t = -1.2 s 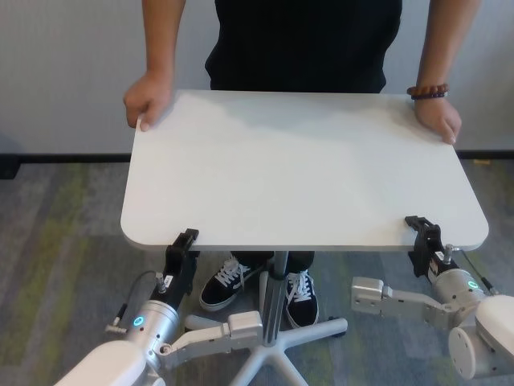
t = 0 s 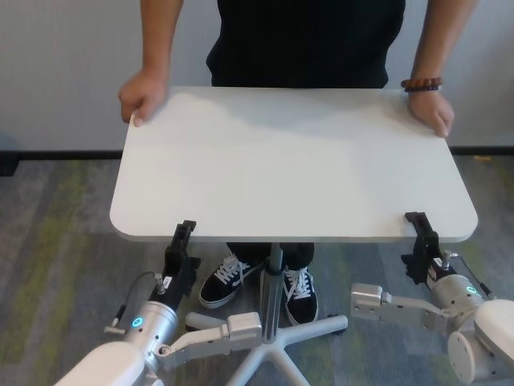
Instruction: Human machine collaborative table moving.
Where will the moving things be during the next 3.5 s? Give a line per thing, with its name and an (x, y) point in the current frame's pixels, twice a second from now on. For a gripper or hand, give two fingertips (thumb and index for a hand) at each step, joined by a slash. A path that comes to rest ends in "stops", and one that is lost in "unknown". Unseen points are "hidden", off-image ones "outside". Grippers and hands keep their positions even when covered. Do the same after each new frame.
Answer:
white pedestal table: (289, 180) (286, 179) (283, 179) (282, 179) (281, 179) (280, 179) stops
left gripper: (190, 222)/(196, 259) (167, 231)/(183, 269) (144, 239)/(171, 280) (142, 251)/(175, 294) (152, 253)/(191, 294) (151, 229)/(195, 268) stops
right gripper: (412, 214)/(405, 257) (403, 216)/(390, 260) (395, 218)/(375, 263) (388, 215)/(359, 261) (383, 202)/(343, 246) (373, 179)/(329, 223) (370, 173)/(327, 219) (371, 175)/(328, 221)
hand on the left: (137, 124)/(127, 121) (136, 123)/(125, 121) (134, 123)/(123, 121) (133, 123)/(122, 121) (131, 123)/(121, 121) (130, 124)/(120, 122) (127, 125)/(118, 124) (125, 129)/(115, 128)
hand on the right: (444, 135)/(449, 129) (441, 135)/(446, 131) (438, 134)/(443, 132) (436, 135)/(441, 133) (436, 135)/(440, 135) (433, 133)/(439, 134) (430, 130)/(436, 132) (427, 126)/(434, 128)

